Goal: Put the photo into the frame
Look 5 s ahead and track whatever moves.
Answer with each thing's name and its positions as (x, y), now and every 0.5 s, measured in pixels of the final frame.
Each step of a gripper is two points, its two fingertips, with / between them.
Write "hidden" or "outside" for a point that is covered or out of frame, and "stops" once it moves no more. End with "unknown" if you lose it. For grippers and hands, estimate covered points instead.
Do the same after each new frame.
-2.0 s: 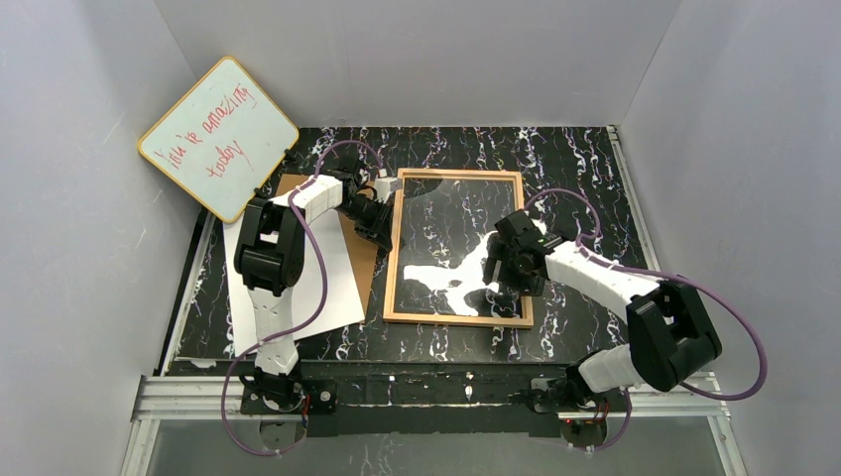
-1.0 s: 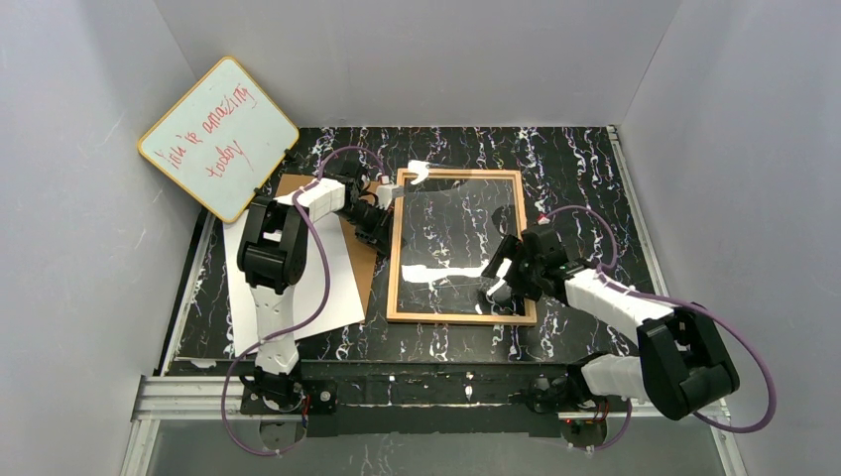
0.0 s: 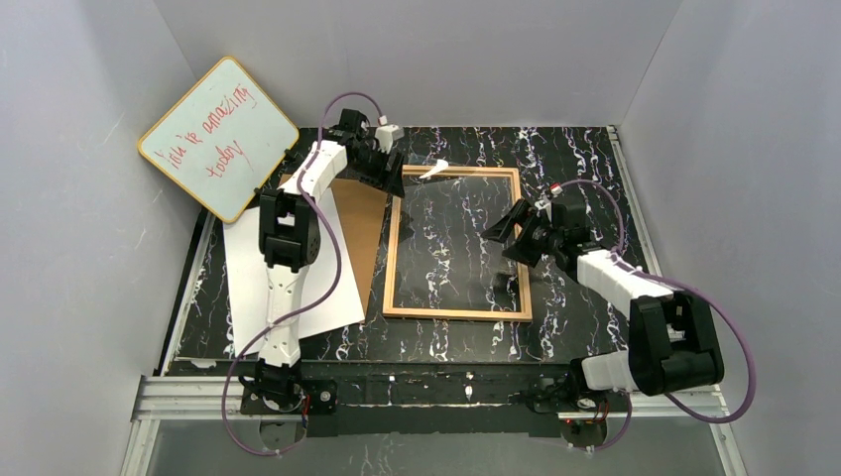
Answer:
robot's left gripper: (389, 190)/(405, 196) (385, 208)/(400, 213) (381, 212)/(393, 215) (382, 214)/(392, 218) stops
robot's right gripper: (483, 234)/(503, 251) (489, 229)/(508, 247) (488, 236)/(511, 250) (480, 236)/(506, 249) (477, 227)/(498, 243) (486, 224)/(514, 236) (485, 219)/(514, 229) (484, 214)/(511, 227) (487, 206)/(507, 222) (484, 206)/(501, 221) (484, 211)/(486, 213)

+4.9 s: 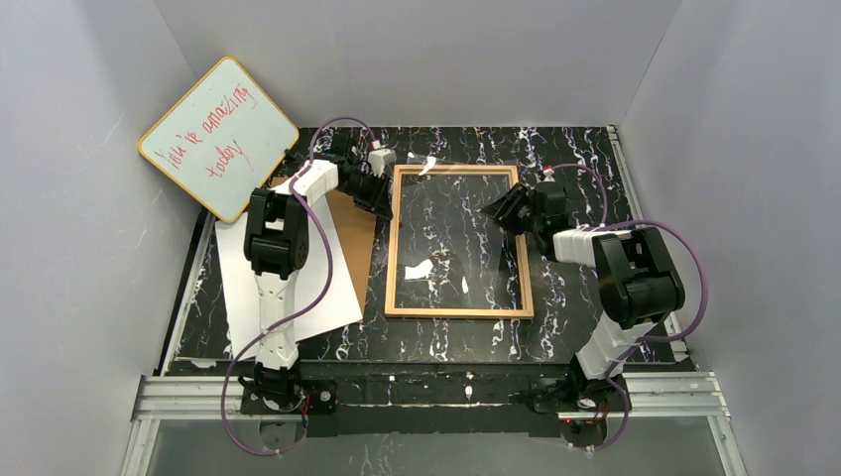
clear plastic sheet: (457, 235) (456, 225) (463, 204) (475, 197) (479, 204) (476, 211) (473, 218) (469, 224) (466, 231) (463, 238) (459, 245)
robot's left gripper: (387, 217)/(392, 218) (378, 221)/(387, 224) (377, 235)/(393, 241) (388, 229)/(393, 231) (390, 204)/(404, 210) (386, 237)/(398, 241) (390, 238)/(396, 241) (365, 201)/(384, 205) (331, 199)/(351, 203) (347, 233)/(364, 239) (358, 241)/(373, 249)
robot's right gripper: (483, 210)/(491, 216) (480, 194)/(480, 194) (496, 166)/(496, 166) (519, 163)/(519, 163) (515, 191)/(515, 191) (520, 192)/(520, 192) (519, 186)/(519, 186) (495, 177)/(495, 177) (474, 195)/(474, 195) (478, 231)/(478, 232) (476, 244)/(480, 254)

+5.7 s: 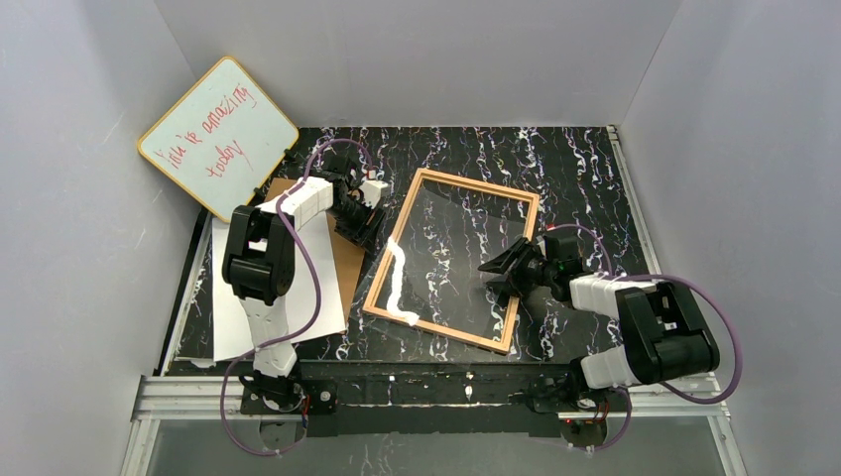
robot's left gripper: (360, 244)/(373, 252) (361, 245)/(373, 252) (363, 240)/(375, 247) (364, 236)/(377, 243) (368, 235)/(381, 241) (369, 235)/(381, 241) (369, 235)/(381, 241) (370, 235)/(382, 242) (370, 235)/(381, 241) (376, 237)/(386, 243) (380, 239)/(387, 244)
robot's right gripper: (480, 267)/(488, 281) (483, 284)/(485, 288) (487, 239)/(487, 239) (490, 249)/(490, 249) (497, 244)/(497, 244) (499, 245)/(499, 245) (500, 246)/(500, 246) (497, 238)/(497, 238) stops

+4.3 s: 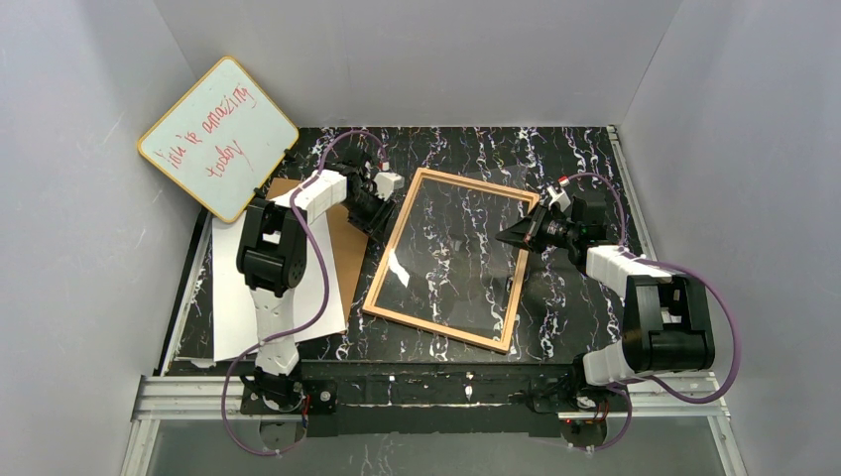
robot's right gripper: (497, 235)/(497, 235) (497, 233)/(497, 233) (496, 242)/(496, 242) (499, 248)/(499, 248) (496, 248)/(500, 252) (495, 238)/(495, 238) (494, 232)/(494, 232) (493, 238)/(493, 238) (493, 241)/(493, 241) (494, 243)/(494, 243) (496, 250)/(496, 250)

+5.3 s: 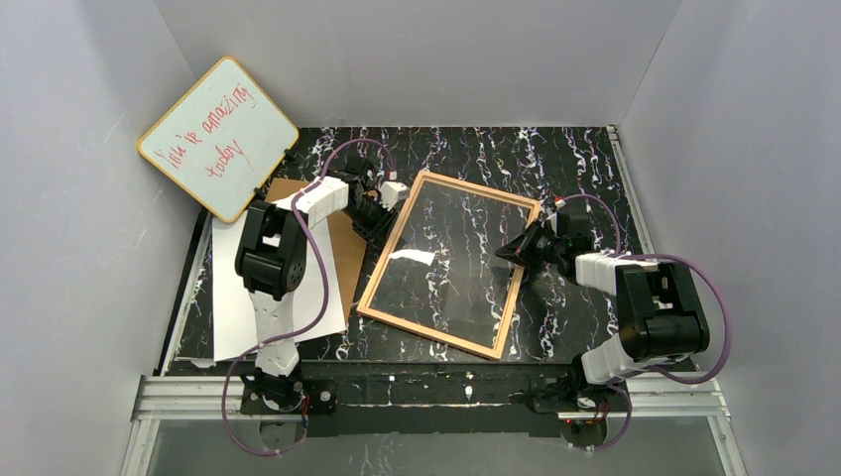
wooden picture frame: (455, 262) (454, 262) (453, 264) (451, 269) (449, 275) (449, 277) (449, 280) (450, 283) stops
clear plastic sheet: (453, 259) (453, 261) (453, 262) (451, 266) (449, 269) (449, 272) stops
robot's right gripper: (497, 252)/(497, 252) (497, 255)/(497, 255) (495, 255)/(495, 255) (493, 257)/(493, 257) (492, 265)/(492, 265) (493, 269)/(493, 269) (494, 273)/(494, 273) (493, 266)/(493, 266) (496, 264)/(496, 264) (496, 270)/(496, 270) (493, 273)/(493, 273)

